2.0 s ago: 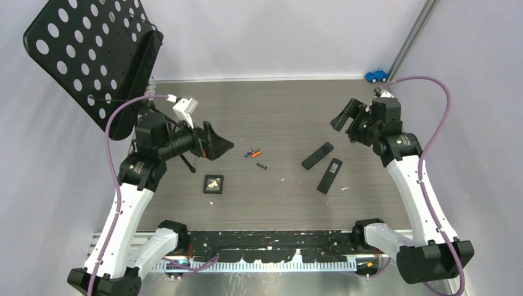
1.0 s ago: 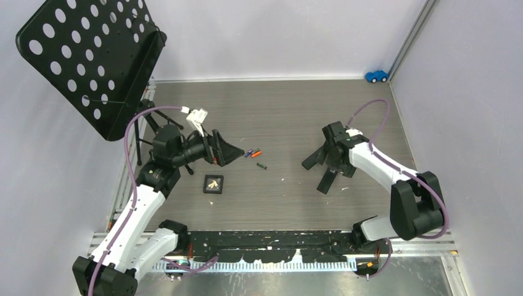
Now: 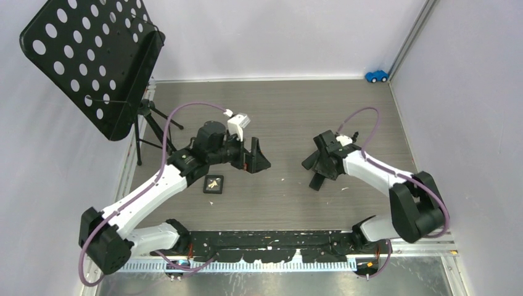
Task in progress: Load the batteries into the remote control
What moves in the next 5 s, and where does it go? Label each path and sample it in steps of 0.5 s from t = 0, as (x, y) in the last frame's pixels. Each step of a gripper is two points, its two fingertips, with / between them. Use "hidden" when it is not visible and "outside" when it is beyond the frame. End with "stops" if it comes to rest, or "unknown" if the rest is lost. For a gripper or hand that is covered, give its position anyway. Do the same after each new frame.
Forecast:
black remote control: (321, 173) (289, 162) (276, 171) (275, 162) (272, 149) (280, 130) (281, 130) (284, 133) (276, 127) stops
black battery cover: (316, 182) (289, 175) (279, 183) (278, 175) (277, 162) (288, 142) (288, 142) (291, 145) (285, 139) (280, 138) (280, 140)
robot's left gripper: (253, 157)/(271, 164) (264, 161)/(282, 159) (274, 159)/(281, 156) (277, 158)/(279, 158) (273, 138)/(275, 137) (279, 119)/(279, 118) (279, 121)/(280, 119) (281, 122)/(282, 121) (274, 117)/(274, 115) stops
robot's right gripper: (318, 171)/(327, 176) (285, 163)/(294, 163) (272, 172)/(280, 170) (268, 168)/(282, 165) (277, 150)/(292, 156) (280, 134)/(284, 145) (283, 137)/(283, 139) (286, 139)/(286, 141) (287, 137)/(288, 143) (285, 138)/(287, 145) (286, 143)/(287, 147)

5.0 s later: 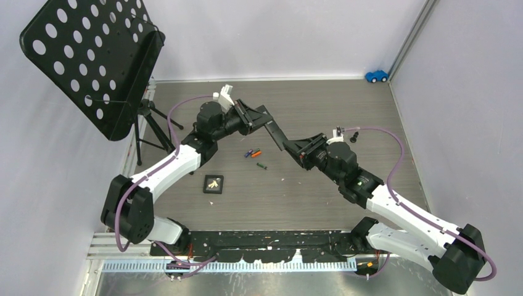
black remote control: (273, 128) (271, 129) (263, 139) (257, 155) (259, 159) (262, 157) (264, 156) (264, 155) (258, 157) (237, 162) (226, 164)
black battery cover: (280, 140) (280, 142) (285, 149) (289, 168) (285, 184) stops
robot's left gripper: (270, 118)/(271, 117) (269, 120)/(270, 119) (262, 131)/(264, 130) (257, 147)/(259, 147) (260, 152)/(262, 152) (267, 153)/(268, 154) (271, 147)/(271, 147) (271, 140)/(271, 141) (261, 140)/(262, 140) (229, 149)/(231, 149) (226, 151)/(229, 151)
robot's right gripper: (286, 143)/(287, 147) (286, 146)/(287, 149) (290, 145)/(291, 147) (294, 173)/(296, 175) (291, 182)/(303, 190) (272, 169)/(282, 169) (260, 174)/(261, 173) (258, 172)/(259, 171) (260, 167)/(269, 166) (268, 155)/(275, 155) (260, 152)/(268, 154)

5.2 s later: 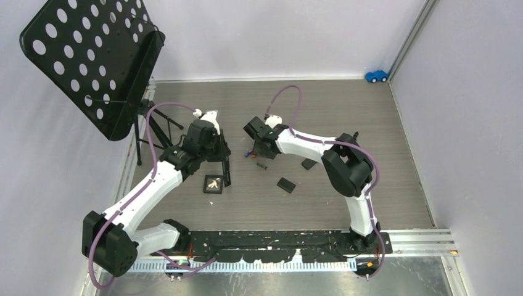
black remote control: (226, 164) (226, 165) (226, 166) (227, 166) (229, 168) (242, 161) (262, 149) (274, 136) (275, 134) stops
orange battery: (256, 154) (256, 154) (257, 155) (261, 156) (269, 156) hidden hidden (281, 139) stops
robot's left gripper: (226, 152)/(229, 151) (227, 153)/(229, 153) (227, 153)/(230, 153) (227, 154)/(230, 154) (232, 155)/(234, 155) (237, 155)/(240, 155) (263, 136)/(264, 136) (277, 122)/(278, 121) (278, 121)/(278, 119) stops
robot's right gripper: (258, 154)/(266, 155) (257, 153)/(264, 155) (256, 153)/(264, 154) (259, 154)/(261, 155) (272, 154)/(275, 154) (278, 155)/(279, 155) (289, 133)/(291, 134) (279, 137)/(281, 137) (276, 136)/(278, 136) (275, 139)/(278, 138) (274, 142)/(279, 141)

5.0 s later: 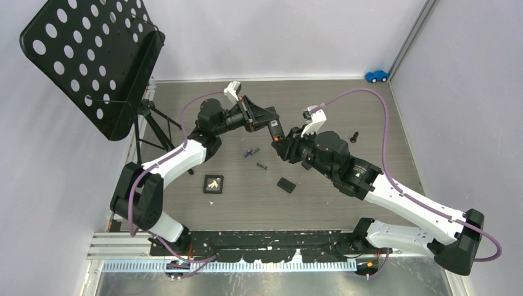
black remote control: (276, 131) (276, 130) (276, 128) (273, 132) (252, 139) (218, 148) (205, 151) (213, 154) stops
orange battery: (279, 142) (278, 140) (275, 137) (244, 178) (228, 190) (227, 192) (229, 192) (228, 192) (227, 191) (226, 192) (230, 196)
robot's left gripper: (278, 118)/(279, 116) (278, 116)/(278, 115) (278, 116)/(278, 114) (278, 117)/(278, 115) (249, 132)/(252, 131) (213, 134)/(215, 133) (203, 135)/(206, 134) (213, 137)/(216, 136) stops
robot's right gripper: (274, 143)/(279, 141) (277, 138)/(280, 137) (275, 133)/(280, 132) (275, 134)/(281, 133) (259, 166)/(271, 161) (234, 192)/(244, 188) (226, 193)/(234, 195) (224, 185)/(232, 188) (229, 186)/(233, 187) (224, 187)/(232, 188) (232, 191)/(233, 191)

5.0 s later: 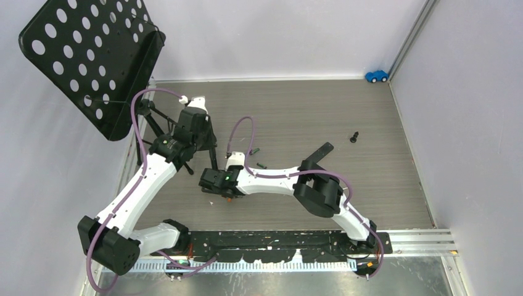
black remote control: (212, 154) (228, 156) (236, 159) (242, 164) (243, 165) (255, 159) (268, 153) (273, 151) (273, 148) (273, 144) (274, 141)
orange battery: (230, 196) (255, 199) (266, 201) (273, 203) (272, 201) (283, 175) (281, 164) (277, 163) (276, 162) (276, 159) (278, 153)
robot's left gripper: (211, 139)/(214, 138) (228, 141)/(231, 141) (246, 152)/(248, 152) (246, 151)/(249, 152) (247, 152)/(250, 152) (257, 146)/(259, 146) (273, 137)/(274, 137) (277, 139)/(278, 138) (277, 133)/(277, 132) (277, 130)/(277, 129) (277, 127)/(277, 126)
robot's right gripper: (231, 191)/(233, 191) (253, 193)/(255, 193) (270, 198)/(276, 197) (270, 203)/(277, 203) (273, 198)/(274, 198) (284, 170)/(285, 170) (279, 154)/(280, 154) (278, 158)/(279, 158) (275, 157)/(276, 157) (272, 154)/(276, 153) (270, 151)/(279, 149)

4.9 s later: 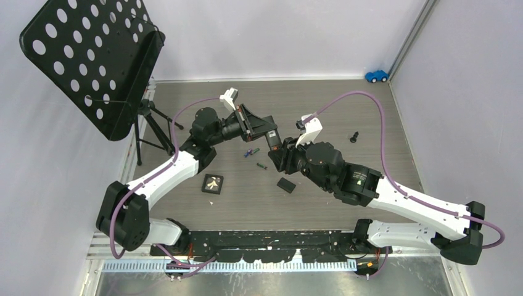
black remote control: (274, 141) (275, 138) (277, 137) (277, 132) (278, 127) (278, 126) (278, 127) (278, 128) (279, 128) (280, 131) (279, 132)
orange battery: (277, 154) (279, 151) hidden (282, 146) (283, 139) hidden (283, 141) hidden hidden (284, 145) (283, 145)
robot's left gripper: (277, 128)/(277, 126) (277, 124)/(278, 123) (278, 124)/(278, 123) (277, 117)/(277, 116) (277, 111)/(277, 110) (277, 111)/(277, 110) (277, 113)/(278, 111) (278, 113)/(278, 112) (280, 114)/(280, 112) (280, 115)/(280, 114) (280, 118)/(280, 117)
robot's right gripper: (271, 152)/(278, 149) (268, 149)/(282, 145) (273, 145)/(289, 144) (290, 146)/(299, 159) (274, 139)/(280, 153) (276, 131)/(280, 144) (277, 127)/(280, 140) (276, 129)/(278, 139) (277, 131)/(278, 134) (280, 130)/(283, 142) (282, 141)/(285, 144)

